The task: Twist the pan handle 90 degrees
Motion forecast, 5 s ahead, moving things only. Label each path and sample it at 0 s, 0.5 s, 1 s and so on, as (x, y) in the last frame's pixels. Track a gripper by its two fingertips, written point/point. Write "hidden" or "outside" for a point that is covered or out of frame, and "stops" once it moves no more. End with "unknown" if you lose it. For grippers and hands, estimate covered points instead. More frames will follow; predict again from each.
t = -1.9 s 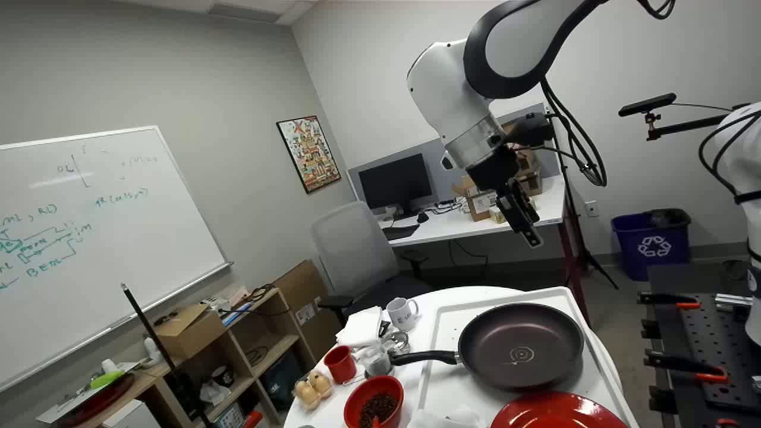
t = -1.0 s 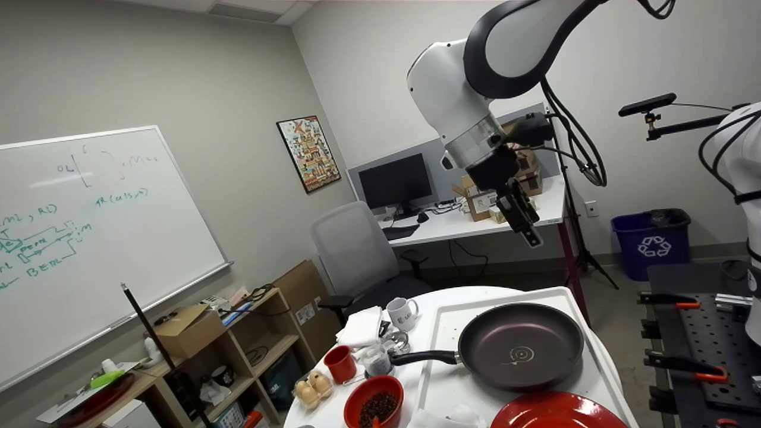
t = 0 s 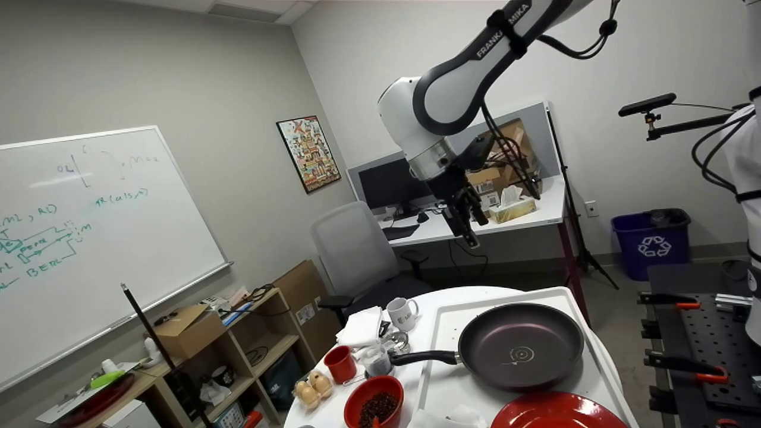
gripper: (483, 224)/(475, 245) (450, 236)/(440, 255) (438, 252)/(433, 272) (438, 258)/(434, 278) (434, 271)/(428, 289) (424, 301)/(419, 320) (417, 319)/(414, 340) (422, 332)/(419, 353) (424, 331)/(422, 353) (426, 335)/(425, 357) (429, 345)/(429, 356)

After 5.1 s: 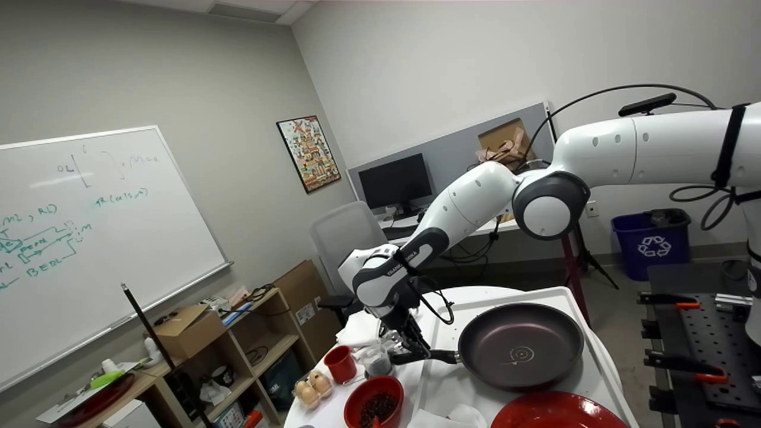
gripper: (429, 347)/(429, 355) (428, 348)/(428, 353) (424, 336)/(424, 342) (418, 314)/(417, 319) (412, 317)/(408, 329) (408, 331)/(405, 348) (416, 340)/(414, 358) (418, 336)/(416, 354) (421, 335)/(419, 353) (424, 344)/(423, 352) (424, 344)/(423, 350)

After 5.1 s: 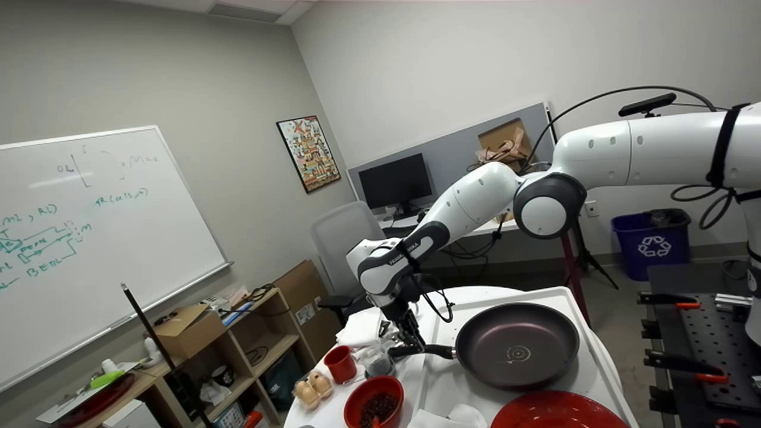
black frying pan: (505, 345) (504, 343) (500, 338) (495, 333) (492, 333) (488, 330) (485, 328) (487, 327) (504, 329) (519, 331) (520, 332)
gripper: (424, 344)/(423, 350) (425, 336)/(423, 342) (424, 319)/(422, 324) (425, 308)/(422, 312) (429, 301)/(425, 305) (435, 296)/(430, 299) (444, 291)/(438, 294) (448, 287)/(443, 290) (459, 287)/(453, 290) (478, 286)/(467, 291) (464, 298)/(444, 310)

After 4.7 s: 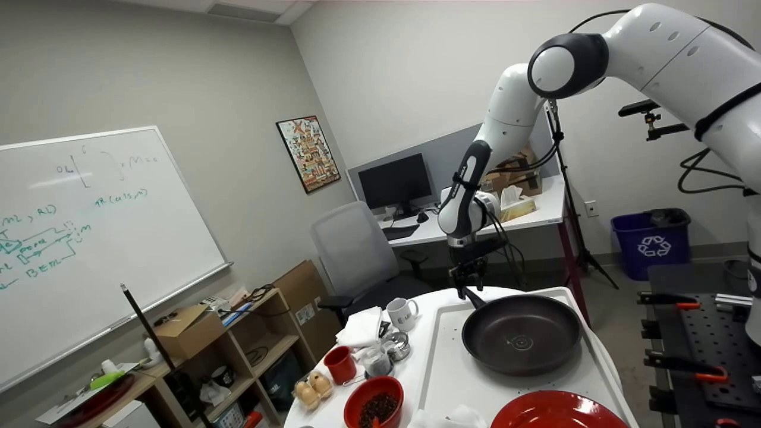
gripper: (479, 290)/(464, 298) (446, 305)/(423, 315) (423, 295)/(395, 298) (428, 285)/(399, 286) (431, 281)/(403, 281) (429, 280)/(401, 281) (433, 277)/(407, 279) (446, 272)/(421, 276) (458, 271)/(435, 274) (467, 275)/(445, 281) (469, 276)/(448, 286)

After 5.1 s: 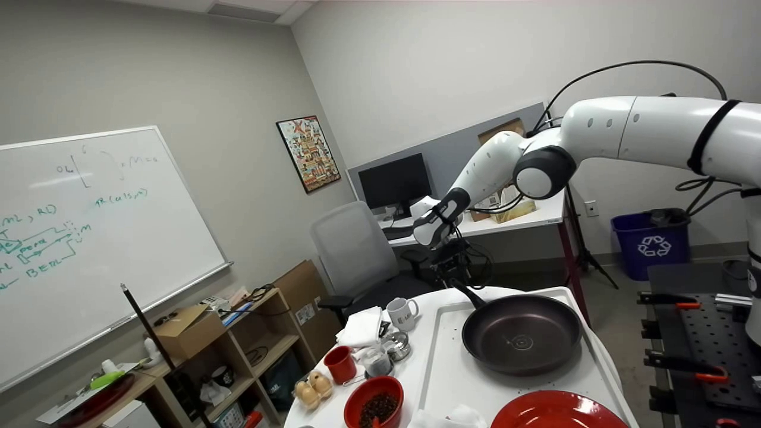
gripper: (469, 276)/(449, 286) (469, 276)/(450, 288) (470, 278)/(452, 290) (467, 284)/(458, 291) (466, 285)/(460, 289) (470, 281)/(463, 285) (478, 277)/(471, 280) (486, 276)/(479, 279) (496, 275)/(488, 276) (510, 276)/(501, 276) (522, 276)/(513, 275)

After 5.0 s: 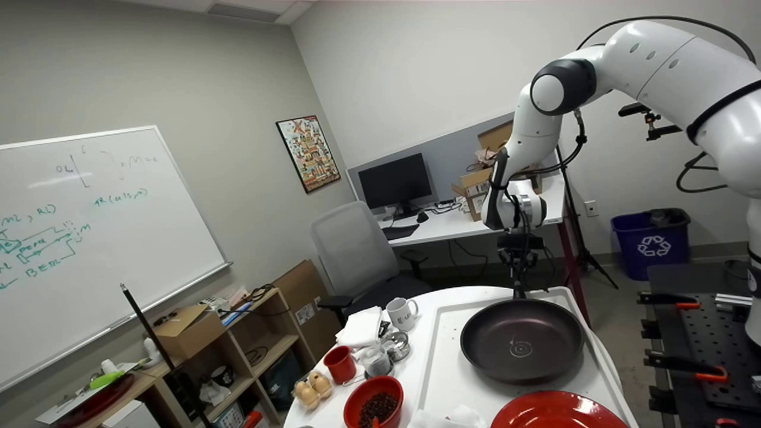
black frying pan: (522, 336) (519, 336) (518, 335) (518, 335) (518, 335) (517, 334) (515, 331) (514, 330) (510, 329) (503, 329) (491, 327)

